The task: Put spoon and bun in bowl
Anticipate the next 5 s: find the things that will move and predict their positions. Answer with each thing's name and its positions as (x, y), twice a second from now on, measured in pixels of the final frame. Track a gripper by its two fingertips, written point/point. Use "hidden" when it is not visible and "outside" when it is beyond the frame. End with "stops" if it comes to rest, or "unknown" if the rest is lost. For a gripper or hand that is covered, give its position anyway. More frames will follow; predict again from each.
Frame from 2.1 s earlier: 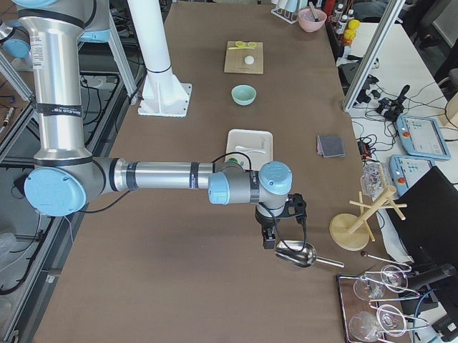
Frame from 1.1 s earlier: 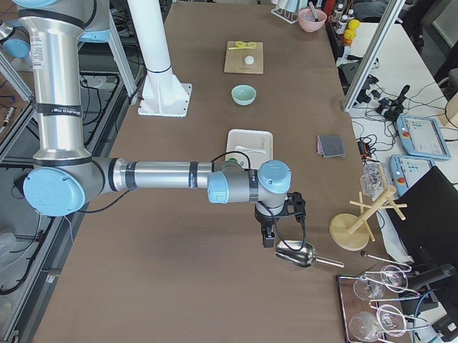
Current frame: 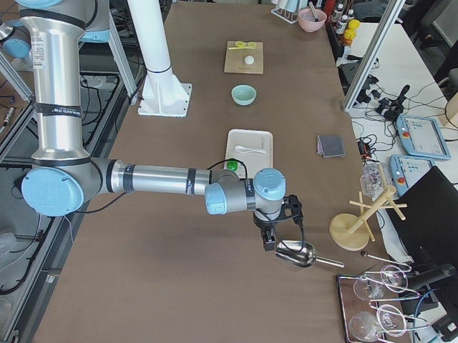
robot's right gripper: (261, 222)/(267, 245) (261, 217)/(267, 241) (261, 201)/(268, 223) (261, 167)/(265, 186) (257, 150)/(259, 166) (252, 147)/(253, 161) (251, 147)/(251, 155) (252, 144)/(252, 147) (254, 143)/(254, 143) (255, 142)/(255, 146) (255, 148)/(255, 154)

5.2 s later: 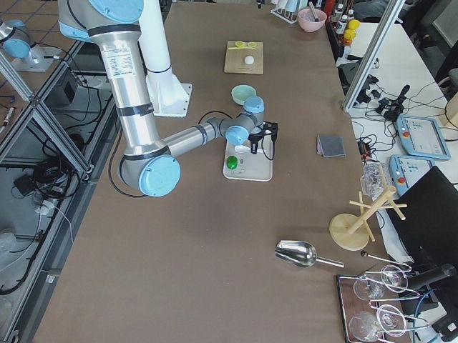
white spoon: (248, 149) (252, 130) (255, 114) (252, 105) (250, 97) (248, 98) (247, 98) hidden hidden hidden hidden
robot's left gripper: (262, 6)/(259, 10) (263, 6)/(259, 10) (263, 6)/(259, 10) (262, 7)/(259, 10) (263, 13)/(260, 17) (257, 36)/(256, 41) (250, 51)/(247, 56) (246, 57)/(244, 62) (247, 62)/(246, 63) (243, 73)/(243, 73) (233, 87)/(232, 88)
robot's right gripper: (255, 150)/(255, 154) (258, 143)/(258, 146) (263, 110)/(262, 112) (260, 98)/(258, 100) (260, 95)/(256, 100) (259, 90)/(250, 102) (259, 94)/(250, 108) (257, 100)/(248, 114) (257, 103)/(249, 117) (259, 110)/(251, 124) (260, 114)/(252, 129)

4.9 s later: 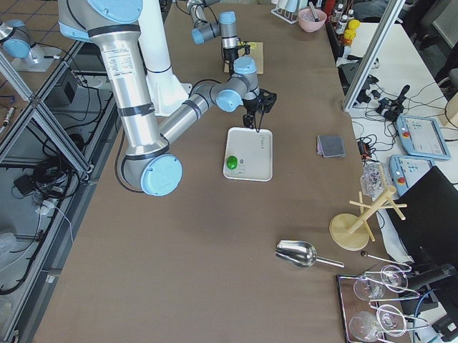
robot's left gripper: (233, 86)/(233, 86) (234, 81)/(233, 85) (250, 56)/(248, 62) (261, 23)/(256, 28) (257, 2)/(253, 8) outside/(252, 2) stops
robot's right gripper: (260, 114)/(252, 128) (260, 117)/(251, 131) (258, 131)/(252, 147) (257, 167)/(255, 187) (249, 194)/(252, 217) (249, 193)/(253, 217) stops

